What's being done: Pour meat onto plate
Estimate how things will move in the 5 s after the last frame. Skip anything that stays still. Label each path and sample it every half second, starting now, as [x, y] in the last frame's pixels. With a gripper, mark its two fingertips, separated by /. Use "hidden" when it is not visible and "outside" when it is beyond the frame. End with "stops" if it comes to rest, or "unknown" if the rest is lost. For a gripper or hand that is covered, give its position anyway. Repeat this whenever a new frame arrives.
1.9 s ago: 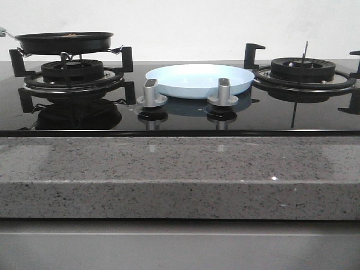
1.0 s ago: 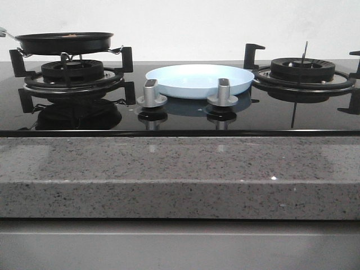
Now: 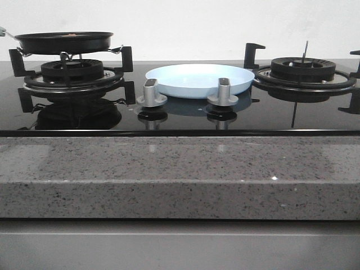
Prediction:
light blue plate: [200, 80] [200, 80] [200, 80] [200, 80] [200, 80] [200, 80] [200, 80] [200, 80] [200, 80] [201, 69] [200, 35]
robot's right gripper: outside outside outside outside outside outside [256, 37]/[280, 40] [236, 66]/[253, 69] [236, 75]/[250, 77] [239, 63]/[240, 63] [243, 25]/[244, 25]

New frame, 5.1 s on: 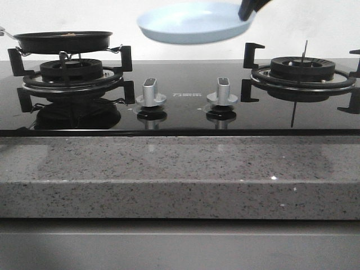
light blue plate: [196, 23] [193, 35] [192, 62] [179, 72] stops
robot's right gripper: [240, 13]/[242, 14] [244, 19]/[246, 19] [245, 58]/[246, 58] [234, 54]/[236, 55] stops

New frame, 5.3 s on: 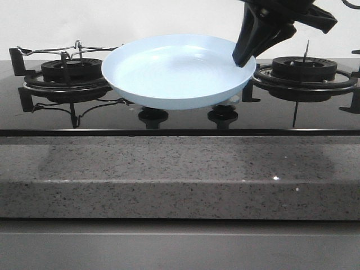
black frying pan: hidden [151, 8] [156, 18] [156, 18] [153, 16] [151, 13] [121, 8] [86, 8] [68, 23] [63, 38] [66, 40]
brown meat slices: hidden [160, 5] [158, 25] [162, 44] [167, 61] [172, 79] [173, 82] stops

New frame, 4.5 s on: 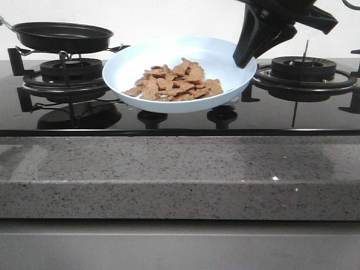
light blue plate: [179, 74] [179, 74] [179, 74] [179, 74] [179, 74] [179, 74] [179, 74] [179, 74] [177, 63] [175, 53] [178, 66]
brown meat slices: [173, 82] [173, 82] [173, 82] [173, 82] [173, 82] [173, 82] [173, 82] [173, 82] [170, 70] [169, 60] [175, 71]
robot's right gripper: [234, 55]/[236, 56] [234, 55]/[236, 56] [234, 55]/[236, 56] [234, 55]/[236, 56] [234, 55]/[236, 56] [234, 55]/[236, 56] [234, 55]/[236, 56] [234, 55]/[236, 56] [234, 55]/[236, 56] [231, 13]/[232, 14] [221, 50]/[222, 50]

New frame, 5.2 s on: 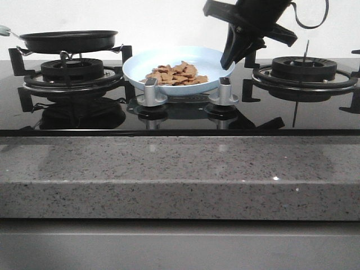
light blue plate: [179, 70] [190, 77] [194, 82] stops
brown meat slices: [177, 75] [187, 80] stops
robot's right gripper: [221, 60]/[222, 61] [231, 66]/[233, 67] [234, 69]/[246, 71] [246, 42]/[255, 44] [271, 11]/[271, 11] outside outside outside stops

